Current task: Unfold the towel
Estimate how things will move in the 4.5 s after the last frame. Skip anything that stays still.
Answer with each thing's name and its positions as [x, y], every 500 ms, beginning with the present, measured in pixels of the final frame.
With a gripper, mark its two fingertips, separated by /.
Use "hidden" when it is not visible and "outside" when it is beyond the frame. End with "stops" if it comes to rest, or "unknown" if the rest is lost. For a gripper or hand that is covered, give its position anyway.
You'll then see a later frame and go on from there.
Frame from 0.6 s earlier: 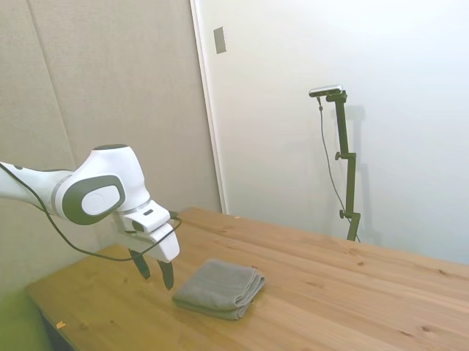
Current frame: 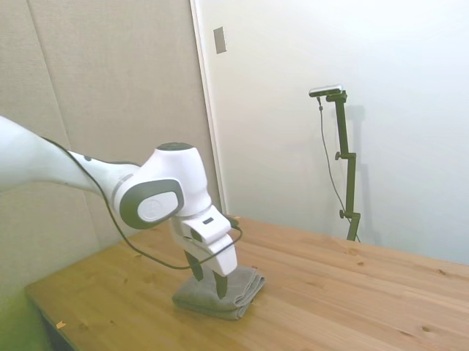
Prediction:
gray towel: [219, 288] [219, 288] [219, 288] [219, 288] [219, 288] [218, 286] [210, 278] [202, 277] stops
gripper: [221, 294]/[201, 278] [234, 309]/[212, 288] [238, 312]/[215, 291] [238, 311]/[216, 292] [232, 305]/[221, 294] [222, 266]/[221, 265] [181, 233]/[181, 233] [165, 235]/[165, 235] [163, 233]/[159, 233] [181, 236]/[170, 234]

